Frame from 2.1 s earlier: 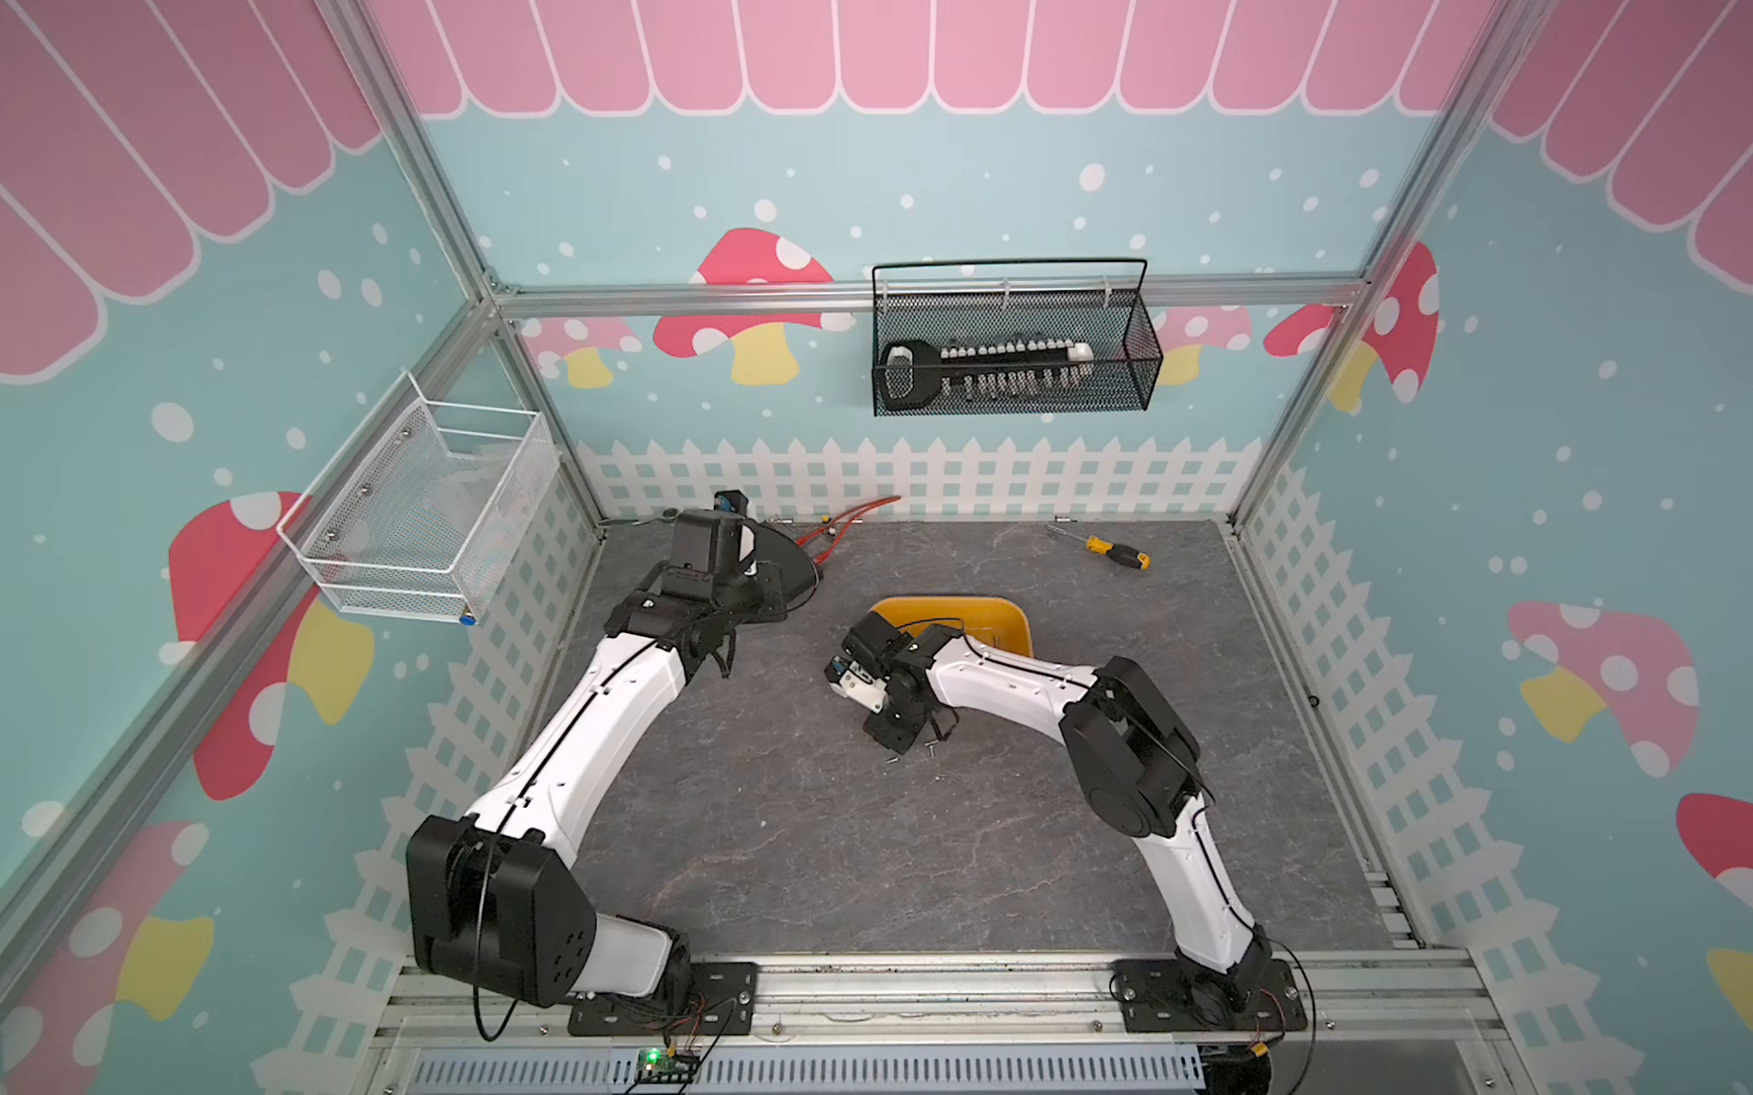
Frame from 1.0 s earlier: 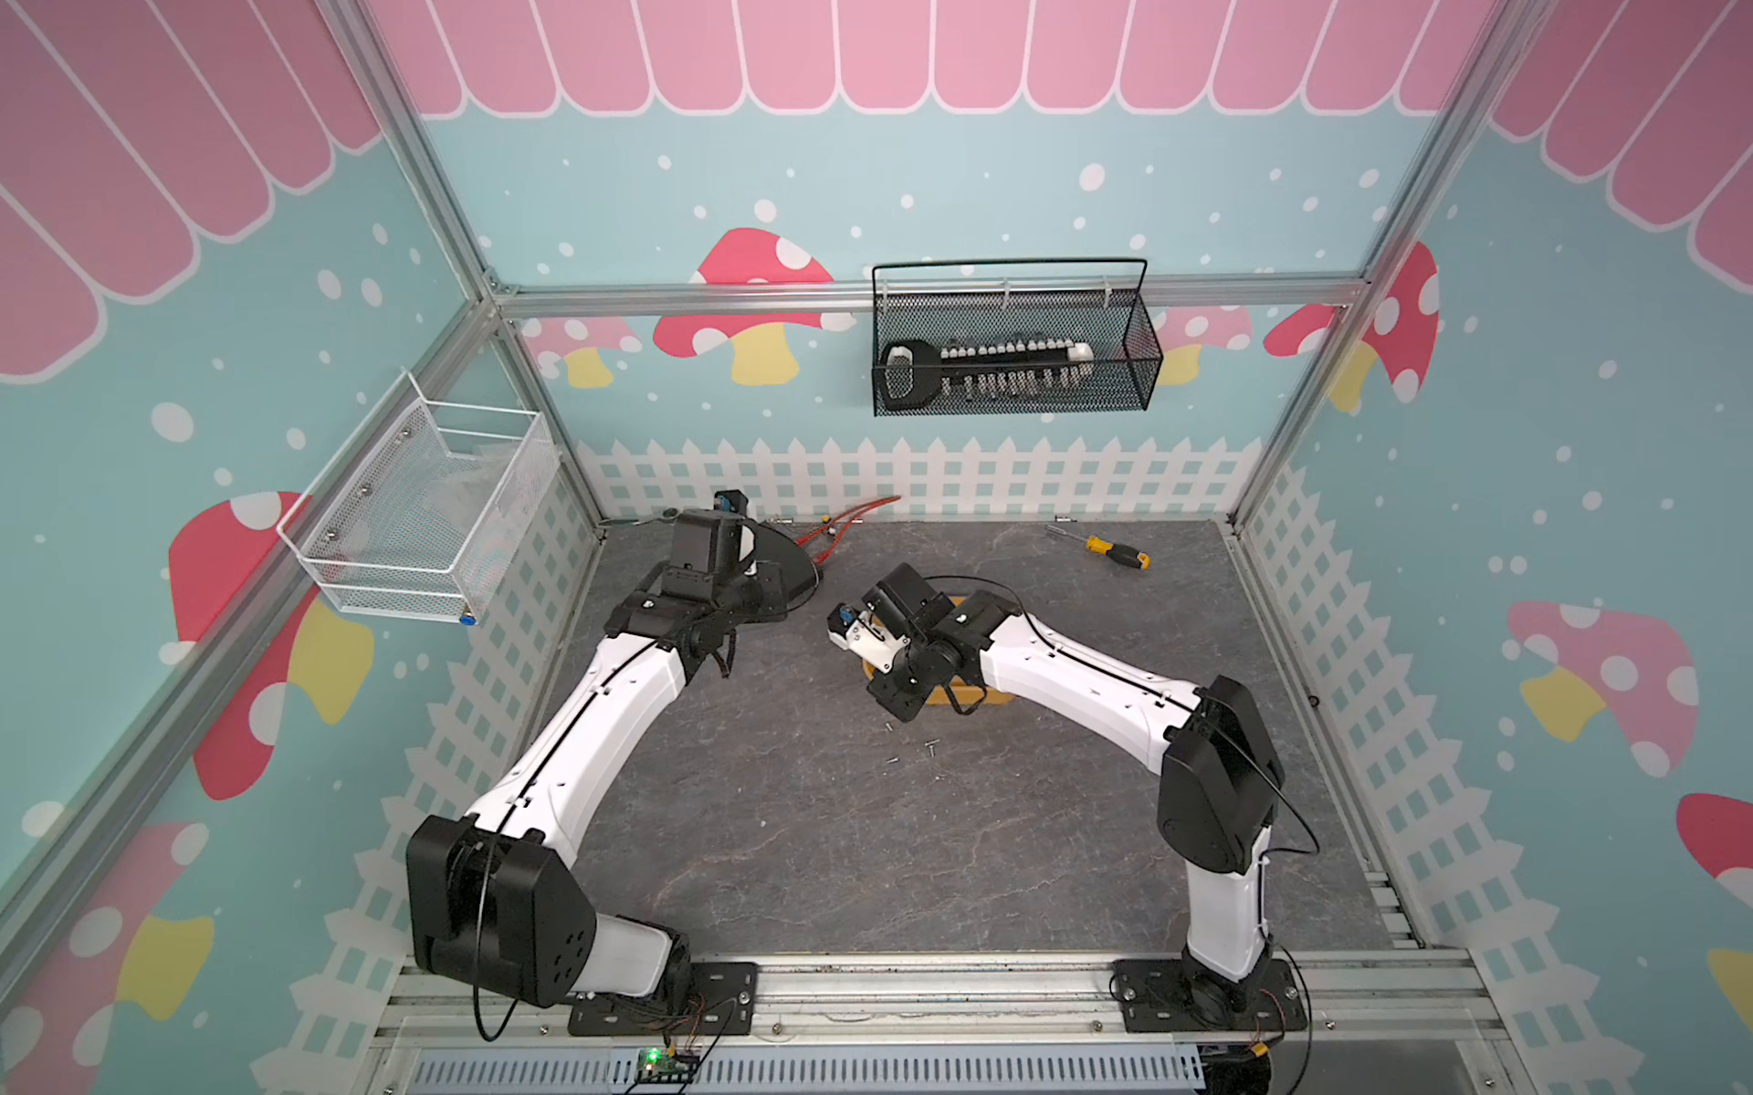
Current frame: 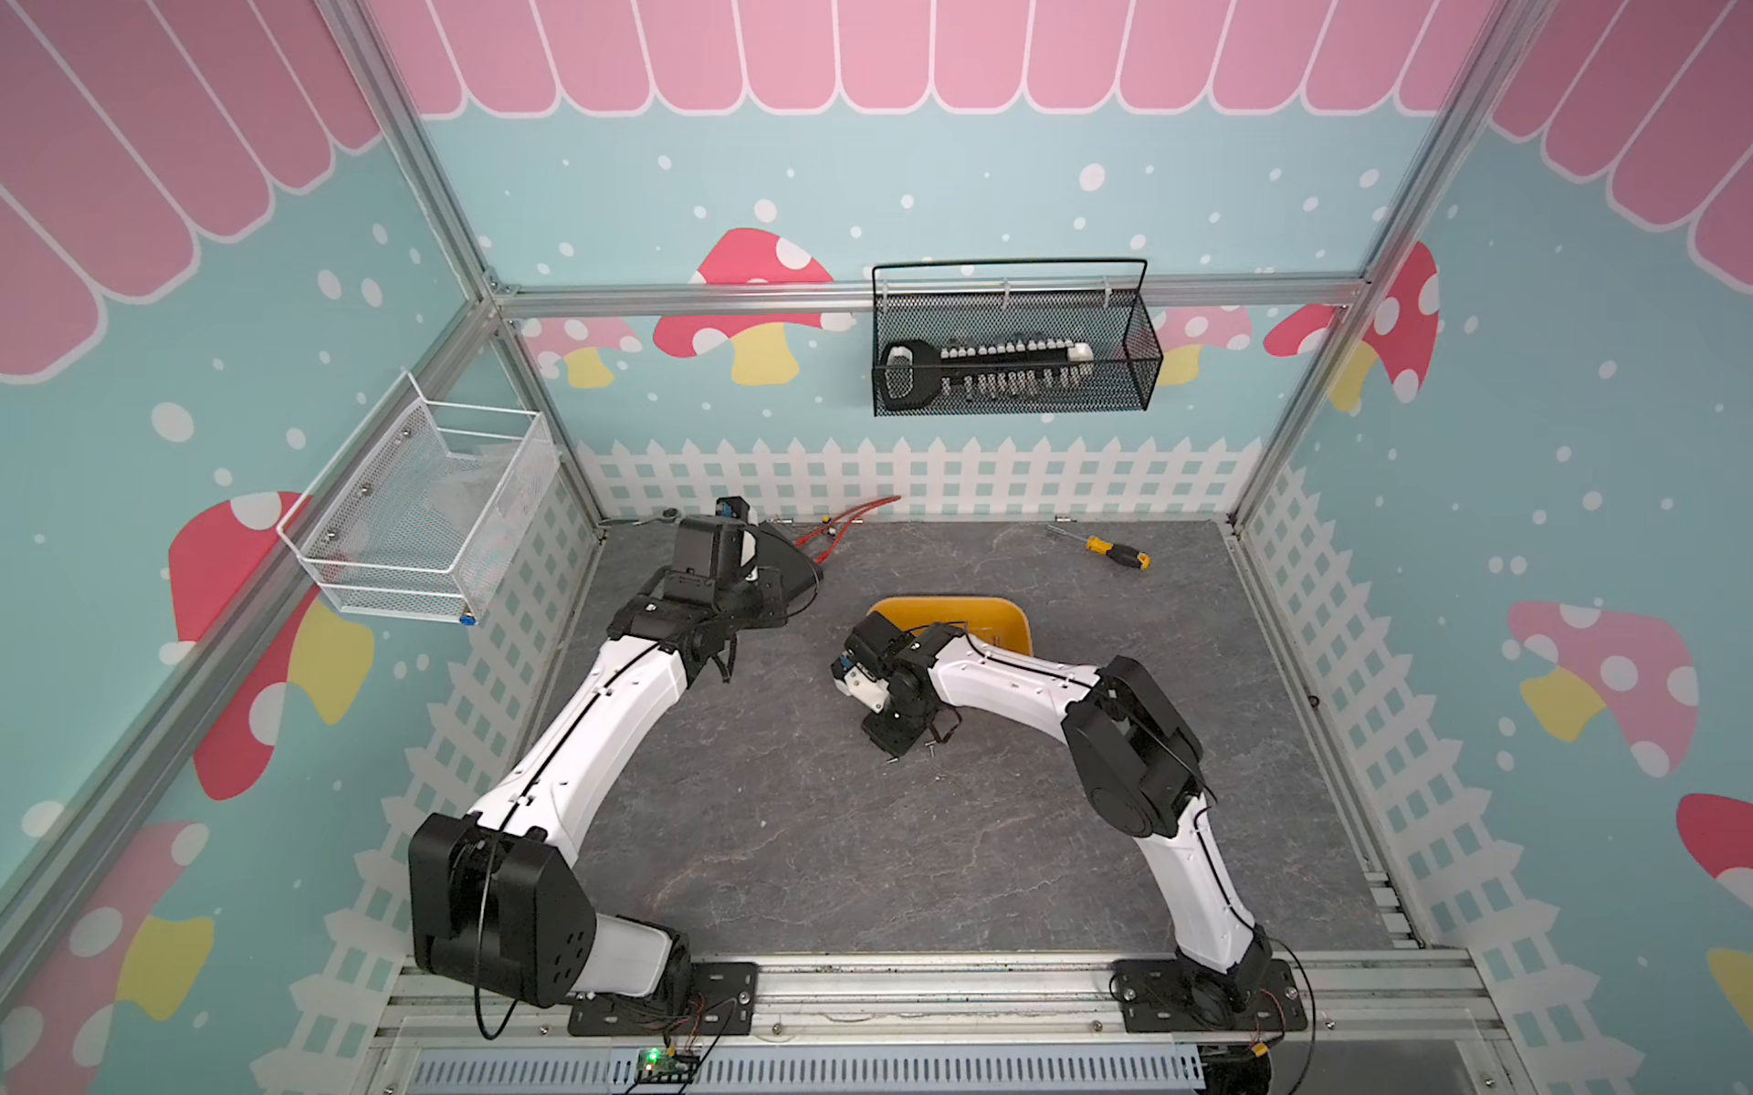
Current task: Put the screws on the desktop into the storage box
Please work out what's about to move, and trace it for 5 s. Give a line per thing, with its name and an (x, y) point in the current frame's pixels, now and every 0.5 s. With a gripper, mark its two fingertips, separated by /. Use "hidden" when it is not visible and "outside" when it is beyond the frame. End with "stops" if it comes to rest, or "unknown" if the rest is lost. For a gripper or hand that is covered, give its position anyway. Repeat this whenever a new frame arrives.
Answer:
right gripper: (890, 736)/(901, 725) (894, 729)/(905, 718) (896, 719)/(906, 711) (896, 714)/(901, 709) (896, 713)/(901, 708) (896, 706)/(901, 700) (896, 698)/(901, 693) (916, 656)/(921, 652) (925, 636)/(930, 632) stops

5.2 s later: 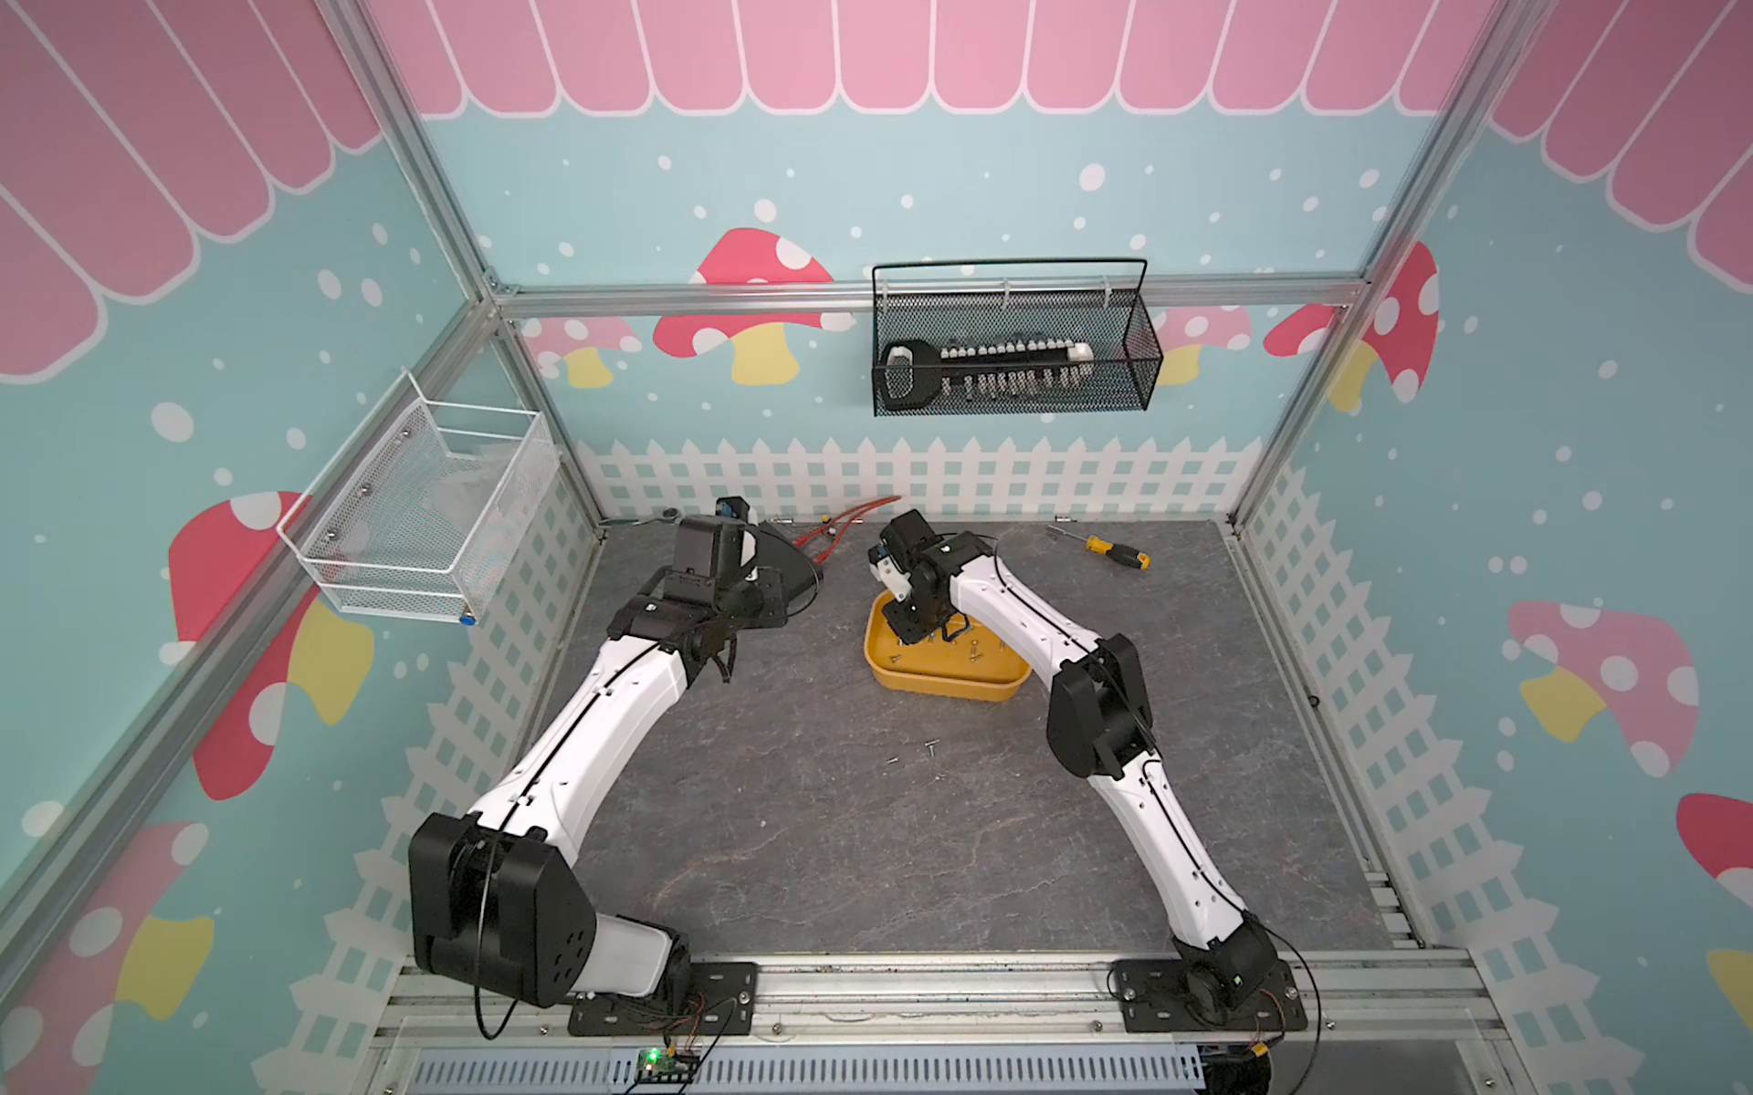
left gripper: (762, 613)/(745, 613) (819, 671)/(803, 668) (876, 758)/(863, 753) (890, 764)/(876, 758) (894, 764)/(880, 757) (896, 763)/(884, 756) (896, 762)/(888, 756) (896, 761)/(890, 756) (896, 761)/(890, 756) (917, 694)/(912, 691) (929, 656)/(923, 653)
right gripper: (915, 630)/(929, 621) (964, 558)/(981, 553) (1024, 589)/(1041, 583) (1044, 597)/(1060, 591) (1047, 600)/(1063, 595) stops

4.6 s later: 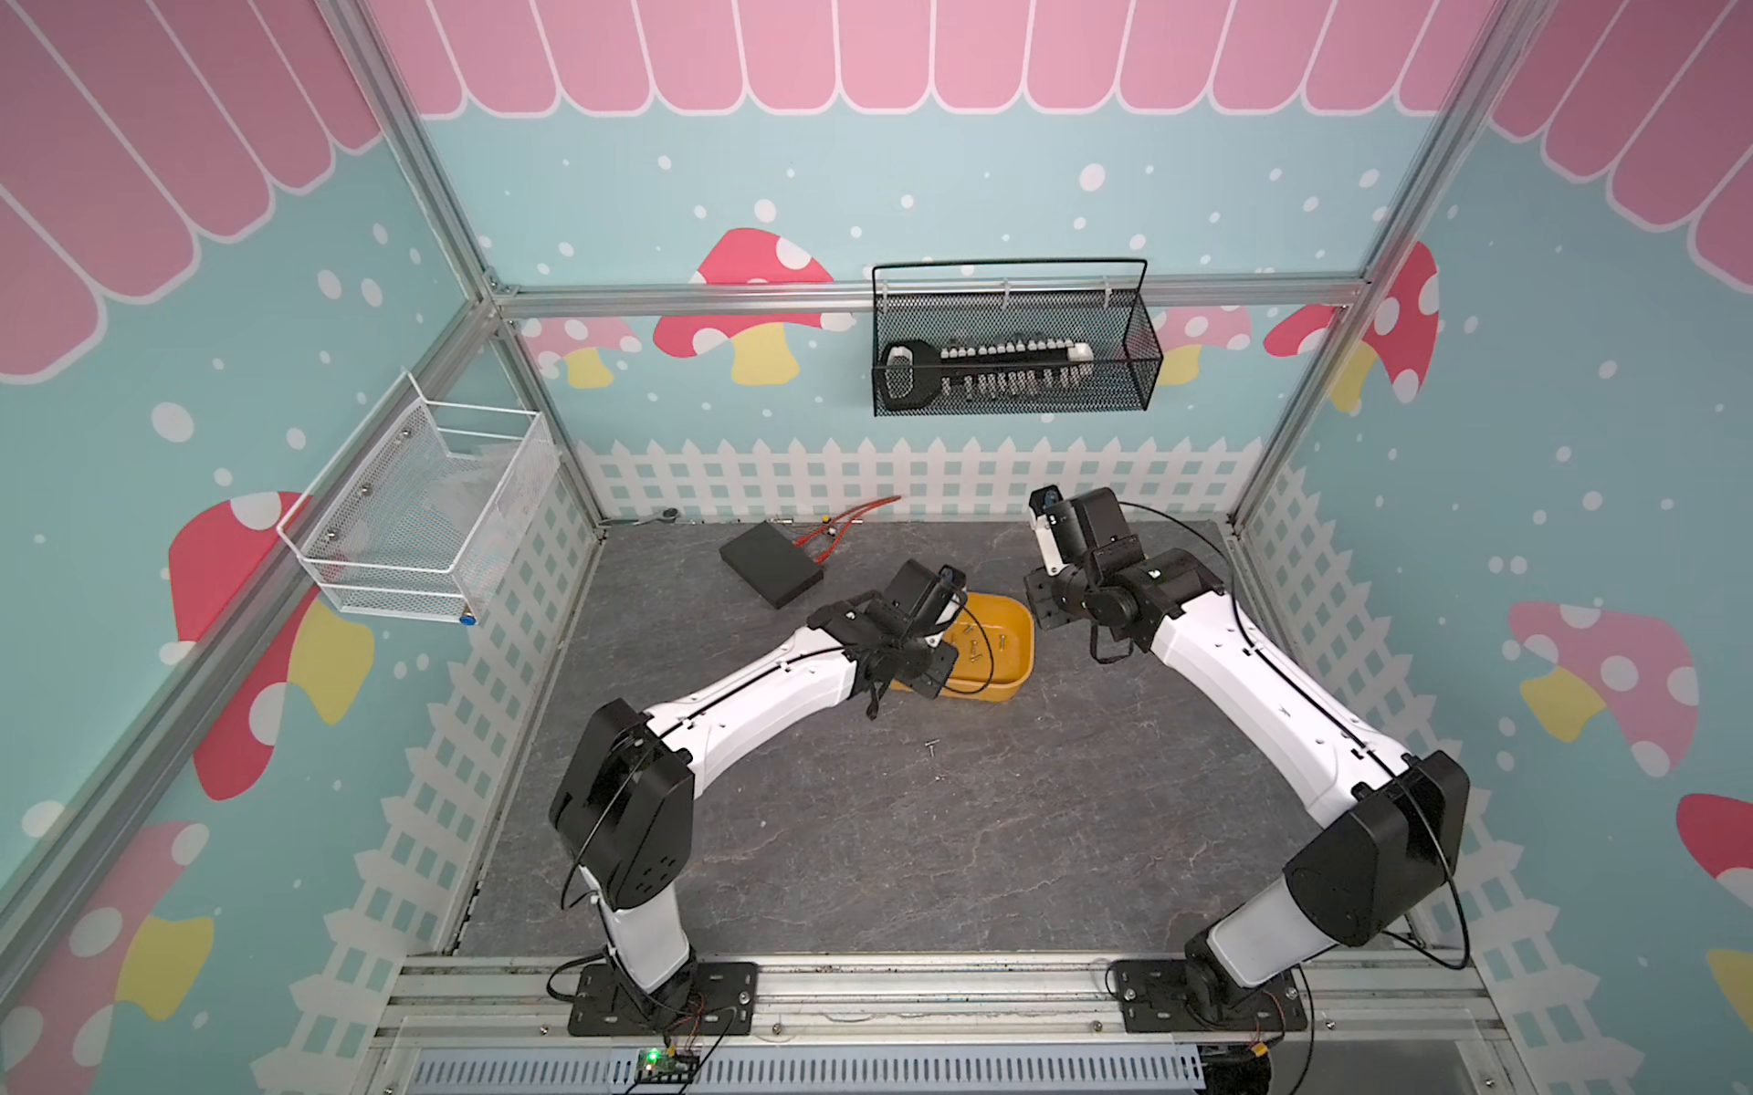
left gripper: (923, 676)/(918, 673) (931, 649)/(925, 646) (922, 635)/(917, 632) (912, 638)/(907, 635) (915, 640)/(901, 637) (917, 633)/(904, 631) (861, 555)/(844, 555) (791, 621)/(775, 621) stops
right gripper: (1049, 608)/(1065, 602) (1057, 608)/(1073, 602) (1060, 609)/(1077, 604) (1060, 610)/(1077, 605) (1060, 611)/(1077, 605) (1060, 613)/(1077, 607) (984, 723)/(997, 715) (947, 763)/(960, 755) (932, 756)/(943, 748) stops

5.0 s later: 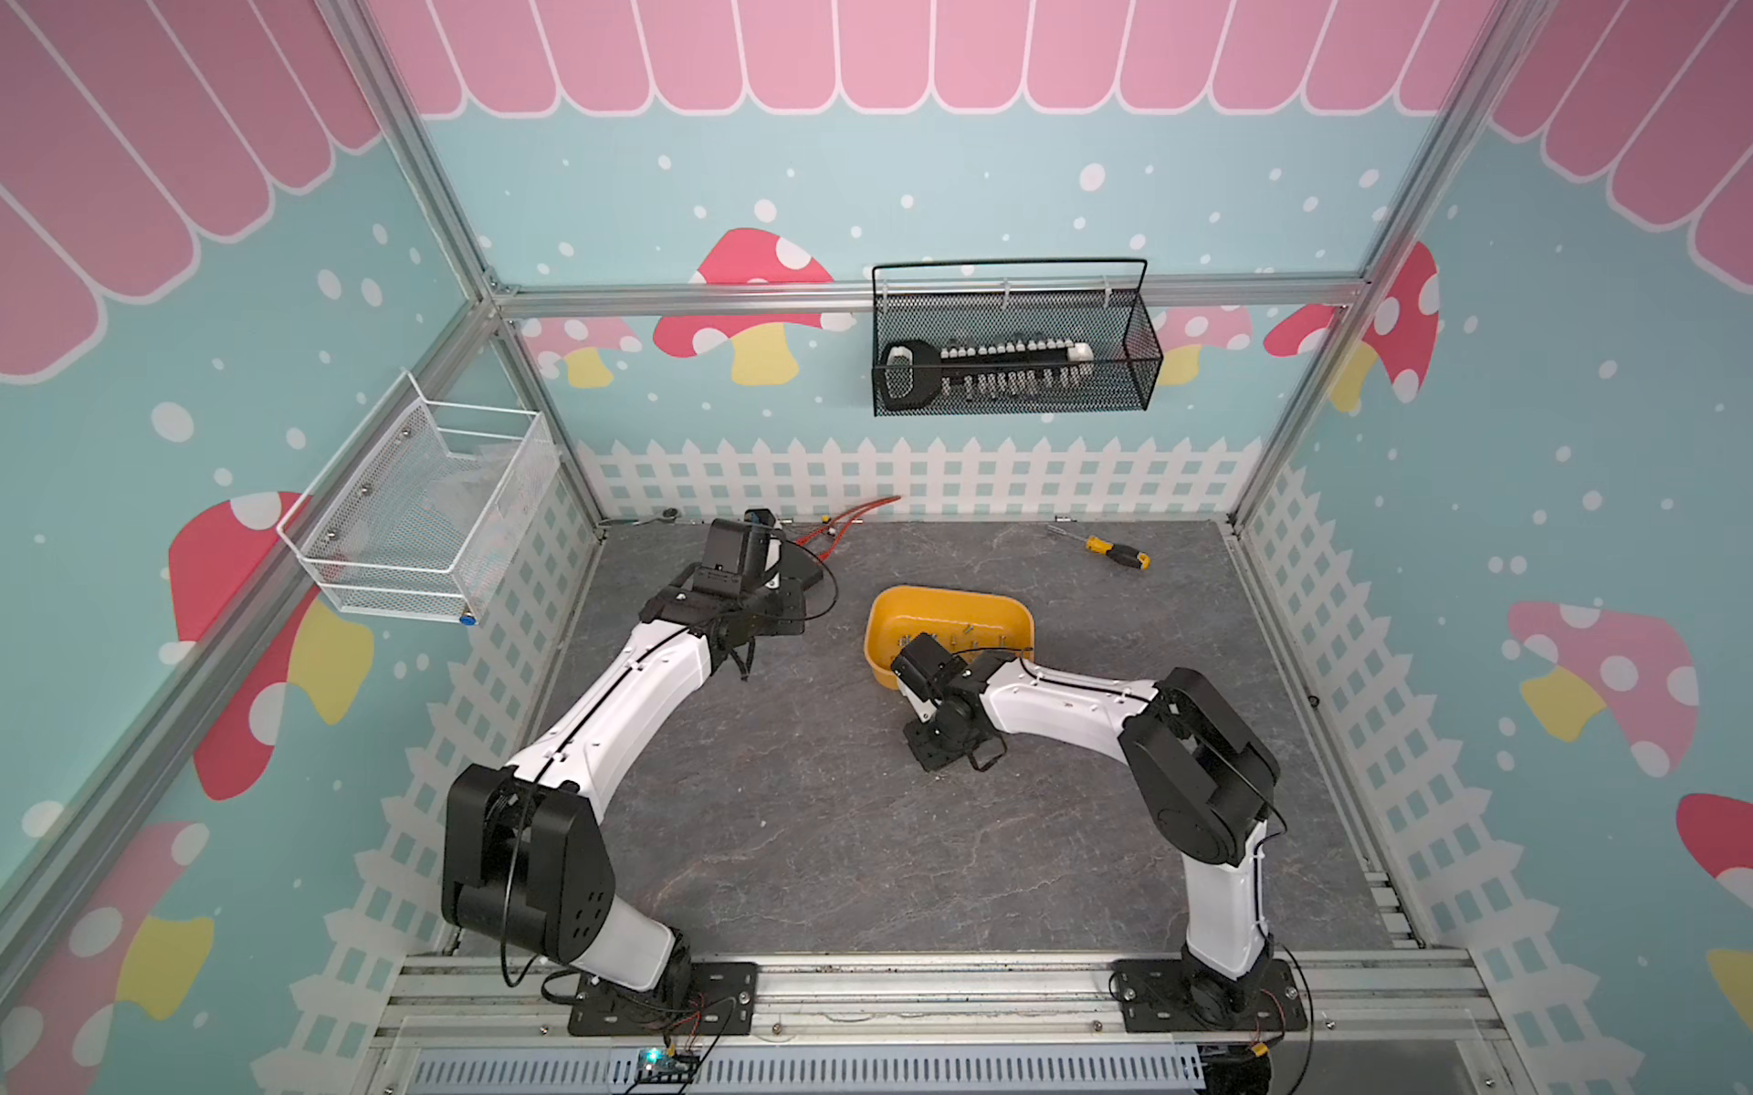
left gripper: (783, 621)/(767, 621) (783, 621)/(767, 621) (783, 621)/(767, 621) (782, 621)/(766, 621) (780, 622)/(763, 622) (777, 625)/(760, 625) (775, 627)/(759, 627) (775, 629)/(759, 629) (798, 650)/(782, 648) (858, 702)/(843, 697) (911, 748)/(897, 739)
right gripper: (931, 753)/(937, 747) (931, 753)/(937, 747) (942, 748)/(948, 743) (955, 710)/(961, 705) (951, 647)/(957, 645) (928, 635)/(934, 633) (918, 635)/(923, 632) (916, 631)/(927, 626) (944, 624)/(958, 619) (1033, 617)/(1048, 613) (1110, 611)/(1126, 608)

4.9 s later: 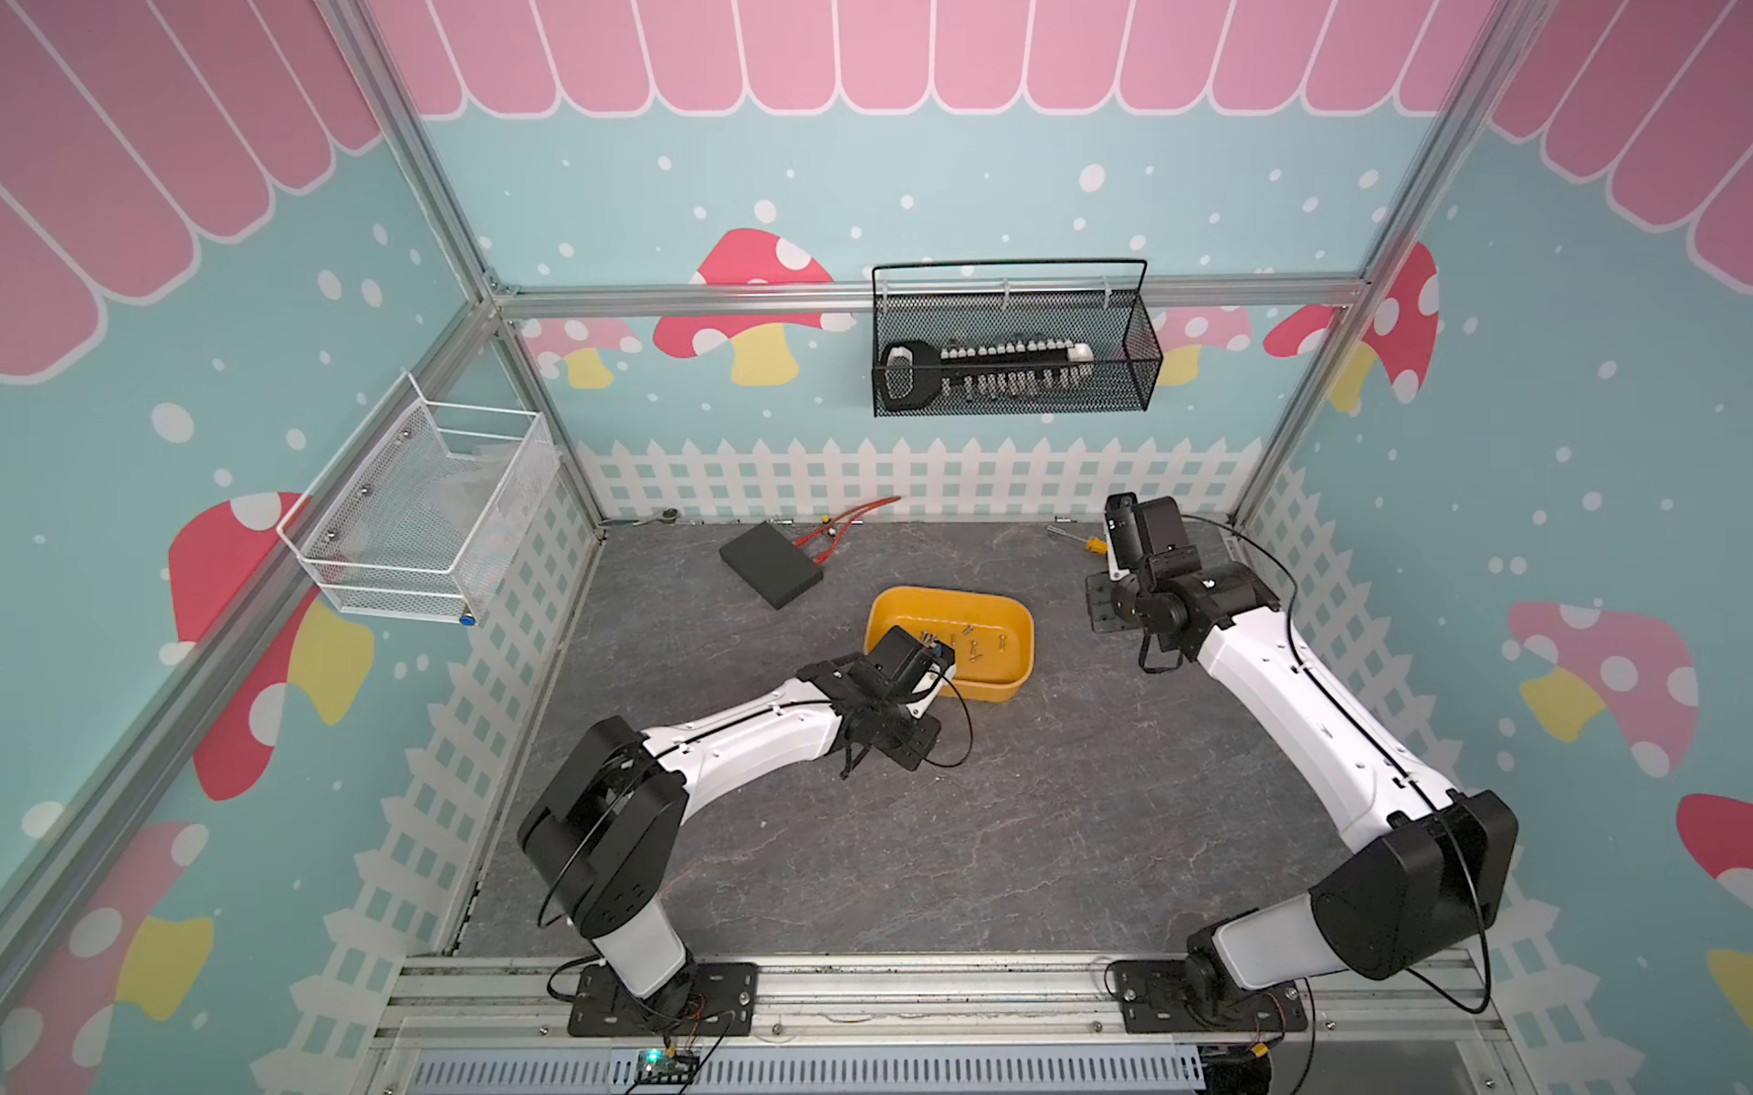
left gripper: (909, 747)/(896, 739) (920, 749)/(908, 741) (926, 747)/(912, 739) (923, 746)/(913, 740) (920, 745)/(915, 742) (934, 711)/(929, 709) (948, 678)/(942, 675) (961, 650)/(955, 647) stops

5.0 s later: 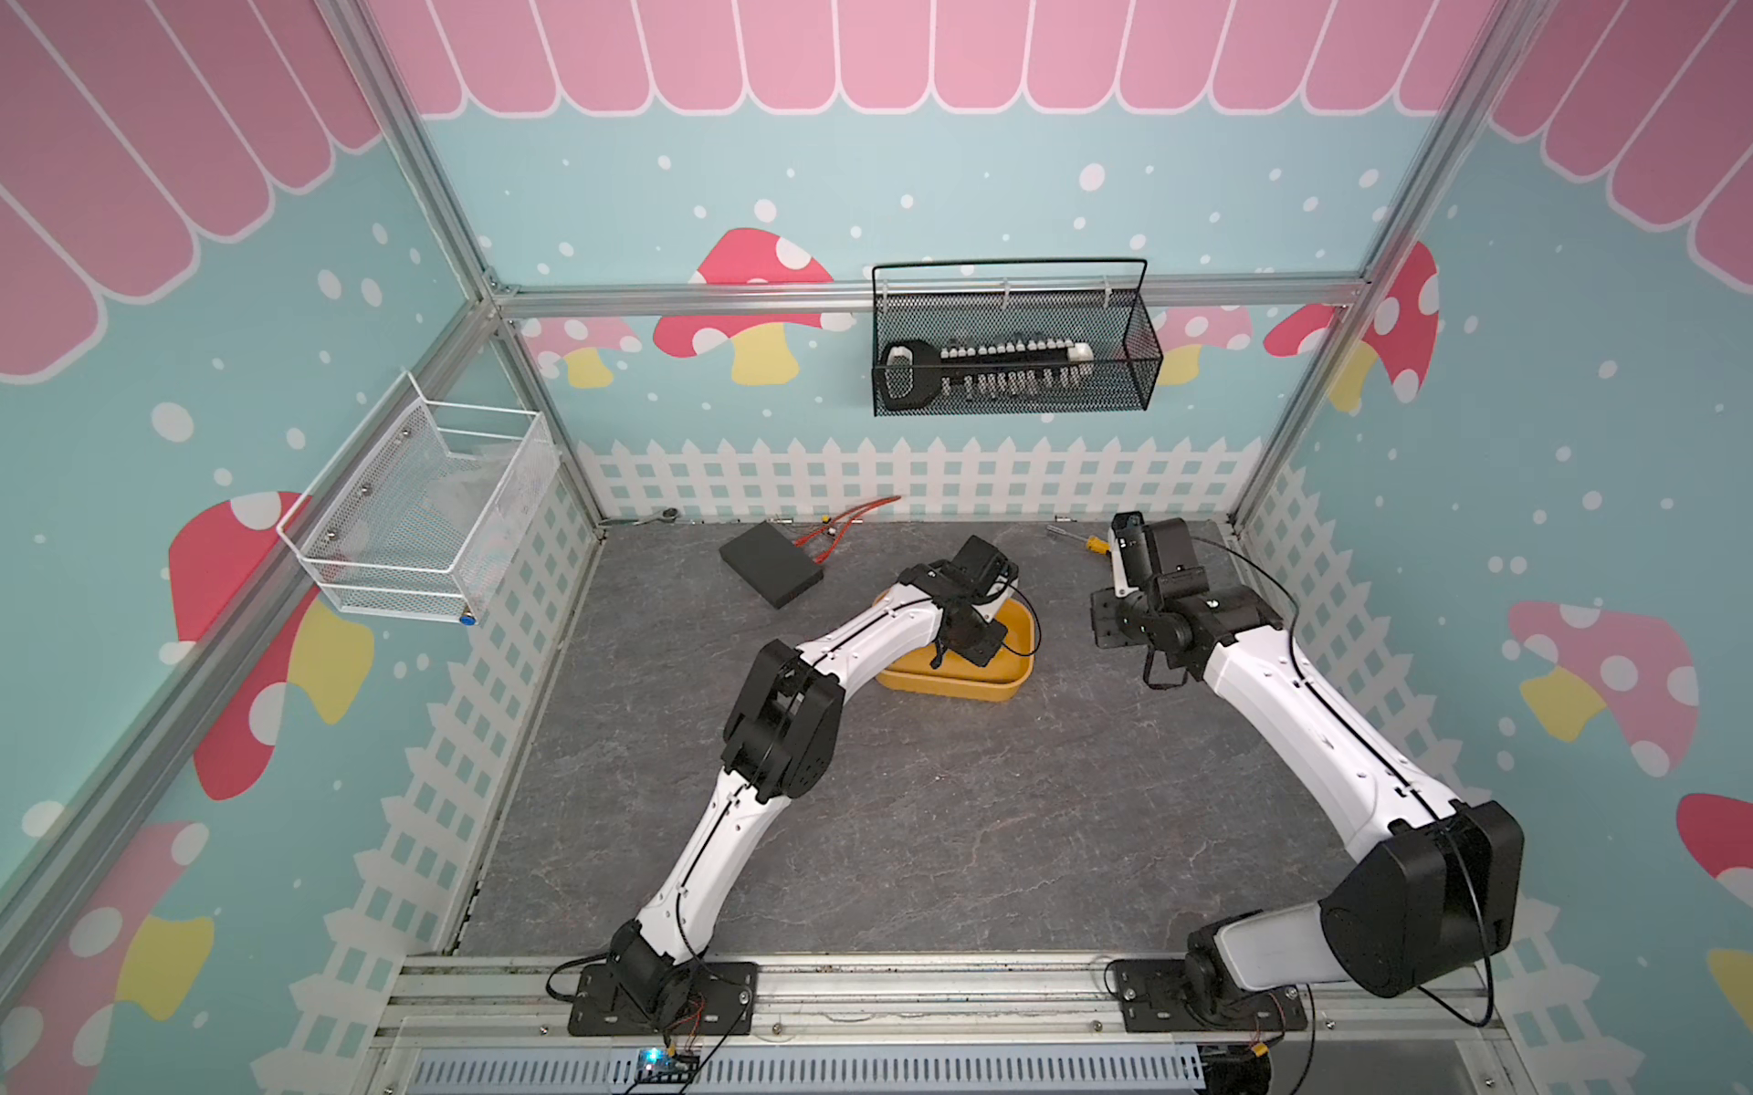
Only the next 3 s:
left gripper: (972, 649)/(961, 641) (943, 594)/(929, 588) (794, 587)/(765, 595) (724, 610)/(673, 626) (694, 625)/(637, 646) (716, 634)/(652, 646) (730, 637)/(664, 646)
right gripper: (1115, 627)/(1131, 624) (1124, 618)/(1143, 617) (1113, 631)/(1149, 633) (1142, 635)/(1216, 642) (1146, 656)/(1228, 660) (1135, 655)/(1211, 655) (1132, 654)/(1206, 652)

